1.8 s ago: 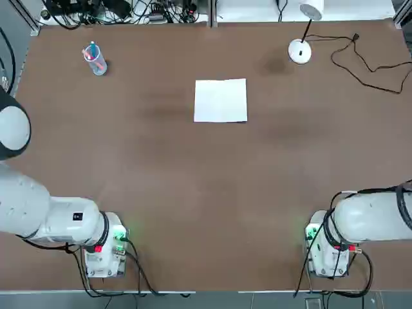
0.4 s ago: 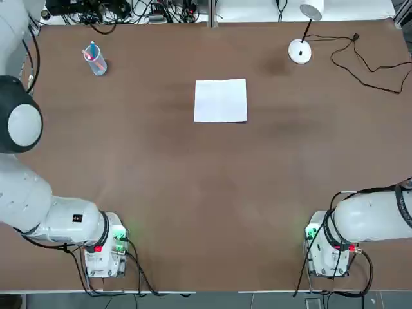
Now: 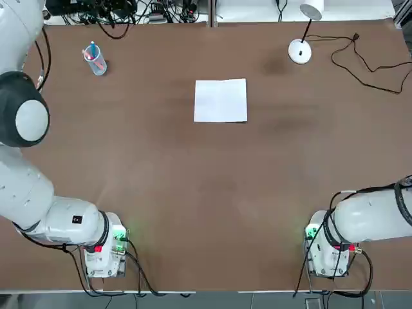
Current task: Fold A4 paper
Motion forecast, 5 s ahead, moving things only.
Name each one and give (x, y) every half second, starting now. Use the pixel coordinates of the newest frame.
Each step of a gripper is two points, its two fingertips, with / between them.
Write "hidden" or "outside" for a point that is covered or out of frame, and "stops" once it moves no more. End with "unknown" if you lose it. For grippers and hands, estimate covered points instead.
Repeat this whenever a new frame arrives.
left gripper: (113, 28)/(134, 24) (137, 41)/(147, 39) (162, 46)/(164, 45) (178, 58)/(181, 57) (193, 70)/(196, 70) (197, 81)/(199, 80) (198, 88)/(200, 88) (199, 91)/(201, 90) stops
right gripper: outside outside (313, 14)/(333, 13) (297, 34)/(313, 34) (282, 56)/(294, 55) (275, 71)/(285, 70) (265, 84)/(271, 83) (259, 92)/(263, 90) (255, 98)/(256, 95) (253, 100)/(253, 96) (250, 102)/(250, 97)

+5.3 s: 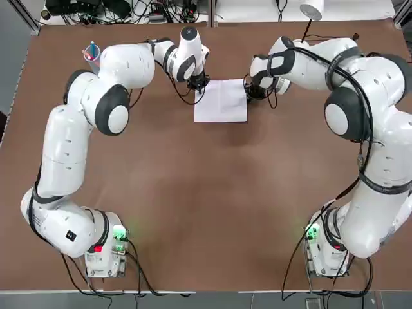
white A4 paper sheet: (221, 101) (221, 100) (221, 99) (220, 98) (220, 98) (220, 98) (218, 98) (216, 99) (212, 99) (212, 99) (210, 97)
right gripper: (248, 102)/(247, 97) (246, 101)/(246, 96) (245, 98)/(245, 94) (245, 94)/(244, 91) (244, 92)/(244, 89) (243, 89)/(243, 86) (239, 87)/(238, 84) (234, 86)/(234, 83) (229, 88)/(228, 86) (227, 88)/(226, 85) (221, 92)/(220, 90)

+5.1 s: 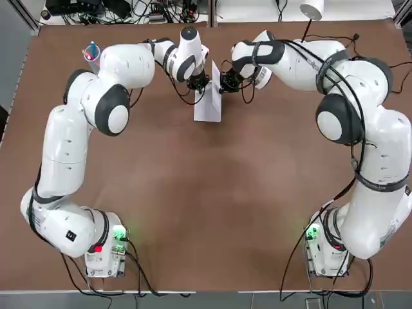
left gripper: (200, 93)/(202, 93) (200, 93)/(202, 92) (198, 92)/(200, 92) (192, 90)/(194, 89) (187, 85)/(189, 84) (181, 76)/(182, 75) (168, 59)/(170, 58) (158, 52)/(166, 49) (150, 48)/(165, 41) (141, 44)/(157, 36) (121, 34)/(139, 28)
right gripper: (220, 93)/(219, 91) (220, 97)/(219, 94) (219, 100)/(218, 98) (219, 103)/(218, 101) (218, 104)/(217, 102) (218, 106)/(217, 103) (215, 103)/(214, 100) (215, 110)/(214, 108) (215, 118)/(214, 115) (214, 115)/(213, 112) (213, 111)/(212, 109)

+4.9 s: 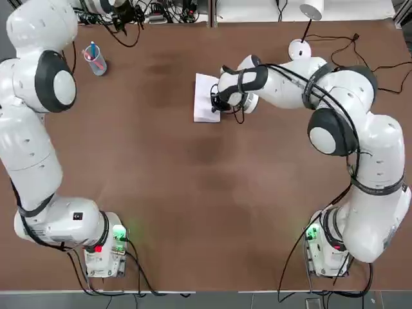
left gripper: (126, 35)/(143, 29) (102, 30)/(122, 25) (78, 25)/(101, 20) (62, 20)/(87, 16) (54, 17)/(79, 13) (51, 16)/(77, 12) (51, 15)/(77, 12) stops
right gripper: (213, 112)/(212, 109) (213, 107)/(213, 105) (214, 103)/(213, 100) (214, 97)/(213, 94) (216, 91)/(215, 89) (216, 88)/(215, 85) (218, 77)/(218, 74) (223, 61)/(222, 57) (252, 56)/(256, 55) (300, 40)/(315, 40) (327, 24)/(349, 24)

